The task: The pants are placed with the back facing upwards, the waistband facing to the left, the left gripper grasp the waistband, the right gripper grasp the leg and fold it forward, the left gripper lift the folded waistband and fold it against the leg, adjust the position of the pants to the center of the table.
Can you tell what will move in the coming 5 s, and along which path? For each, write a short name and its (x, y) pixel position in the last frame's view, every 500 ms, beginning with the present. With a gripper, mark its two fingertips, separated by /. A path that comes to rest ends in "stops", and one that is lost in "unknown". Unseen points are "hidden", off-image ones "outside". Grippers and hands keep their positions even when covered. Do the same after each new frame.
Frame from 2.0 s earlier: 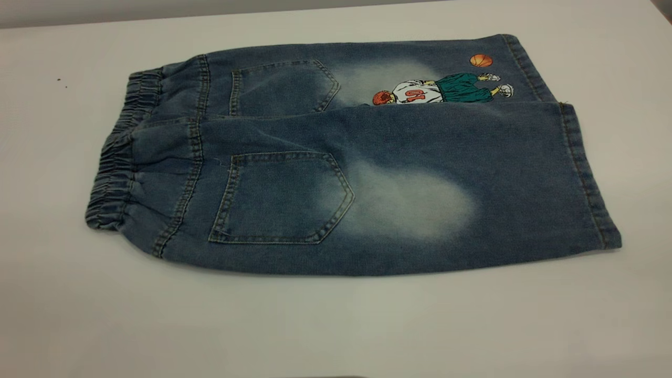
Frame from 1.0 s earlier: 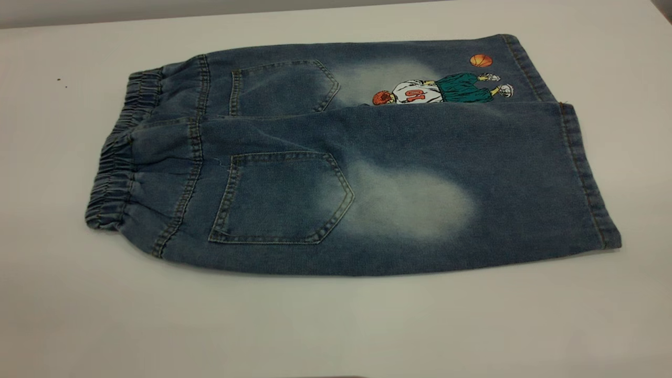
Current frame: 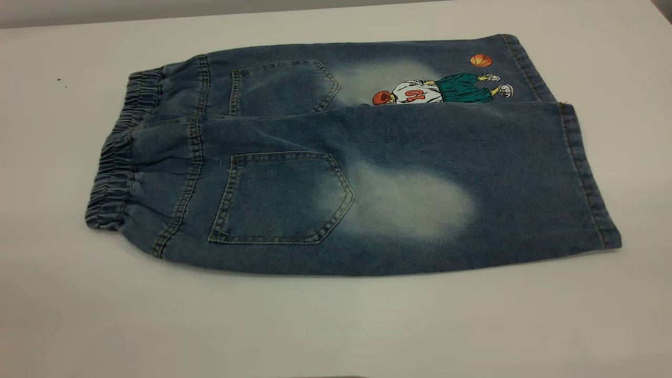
left gripper: outside outside outside (78, 176)/(6, 189) (102, 190)/(32, 200) (131, 217)/(67, 223) (128, 208)/(105, 208) (121, 179)/(112, 177) (119, 153)/(110, 151) stops
right gripper: outside outside outside outside outside outside outside (626, 98)/(668, 69) (568, 197)/(626, 158) (561, 261)/(616, 223) (553, 298)/(602, 260)

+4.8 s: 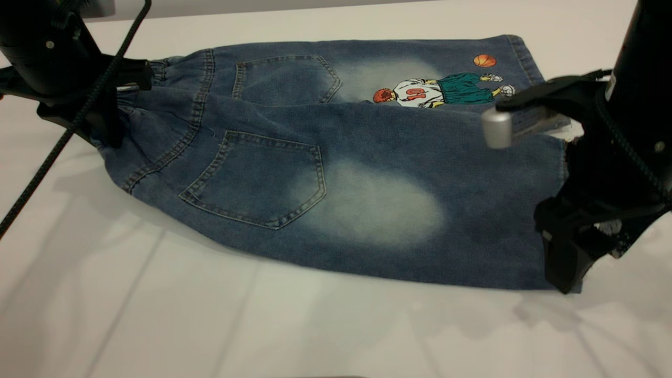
blue denim pants: (350, 155) (350, 155) (350, 154) (342, 139) (339, 117) (343, 104) (346, 110) (346, 112) (346, 112) (345, 112) (344, 105)
left gripper: (119, 148)/(110, 146) (119, 149)/(110, 147) (119, 149)/(110, 147) (111, 112)/(102, 110) (117, 69)/(109, 68) (148, 44)/(140, 44) (180, 37)/(171, 38) (185, 39)/(177, 40) stops
right gripper: (564, 293)/(616, 255) (531, 308)/(572, 271) (548, 289)/(562, 278) (526, 205)/(536, 199) (522, 106)/(531, 102) (536, 56)/(548, 51) (523, 70)/(542, 63) (511, 96)/(538, 83) (499, 125)/(535, 105) (497, 141)/(522, 128) (496, 89)/(506, 86)

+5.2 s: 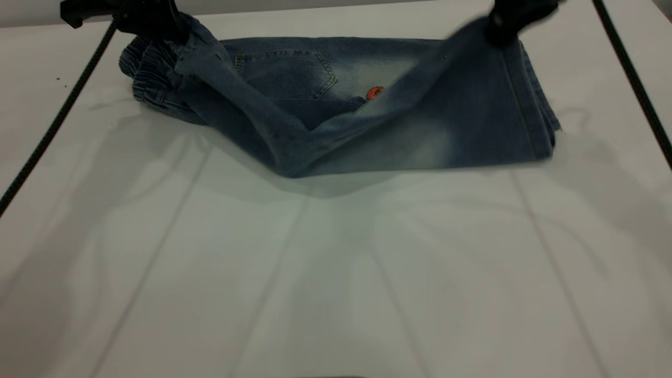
blue denim pants: (342, 100) (345, 70) (352, 60) stops
left gripper: (187, 42)/(178, 42) (189, 23)/(181, 23) outside (201, 21)/(192, 22) (201, 24)/(190, 25) outside outside (110, 8)/(62, 3) (131, 13)/(89, 13) (165, 23)/(129, 27) (188, 39)/(155, 44)
right gripper: (492, 44)/(502, 41) outside outside outside outside outside outside (376, 21)/(432, 13) (374, 22)/(429, 13) (371, 10)/(426, 3) (357, 4)/(413, 0)

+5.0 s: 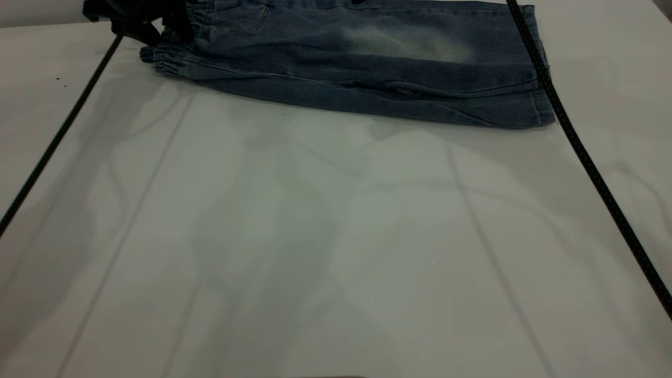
blue denim pants: (354, 59) (354, 60) (347, 65) (338, 76) (329, 104) (349, 109) (373, 116) (385, 120) (385, 124) stops
left gripper: (190, 41)/(156, 45) (185, 43)/(172, 44) (171, 25)/(162, 25) (158, 6)/(149, 6) outside outside outside (439, 24)/(428, 21) (374, 33)/(352, 16) (309, 42)/(276, 12) (291, 41)/(253, 17)
right gripper: (356, 3)/(412, 0) (339, 37)/(385, 33) (328, 77)/(365, 75) (307, 108)/(340, 106) (253, 99)/(294, 90) outside outside outside outside outside outside

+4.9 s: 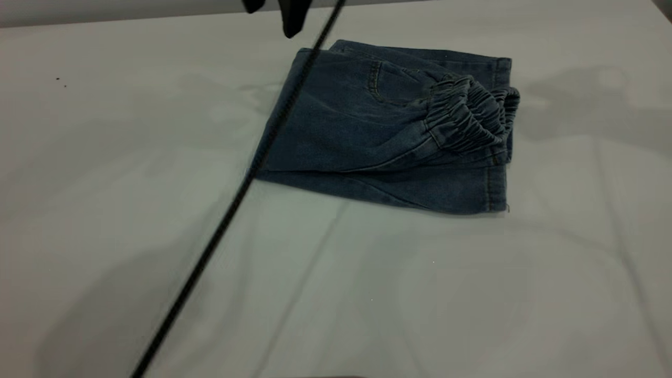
blue denim pants: (386, 127) (386, 127) (386, 127) (386, 128) (392, 128) (401, 127) (406, 127) stops
left gripper: (290, 38)/(251, 13) (300, 59)/(262, 40) (315, 82)/(280, 62) (330, 99)/(298, 80) (332, 101)/(300, 81) (323, 90)/(291, 71) (319, 48)/(287, 34) outside outside outside outside
right gripper: outside (452, 65)/(502, 55) (437, 98)/(493, 82) (424, 133)/(486, 112) (426, 125)/(488, 105) (441, 84)/(497, 70) (462, 28)/(517, 19) outside outside outside outside

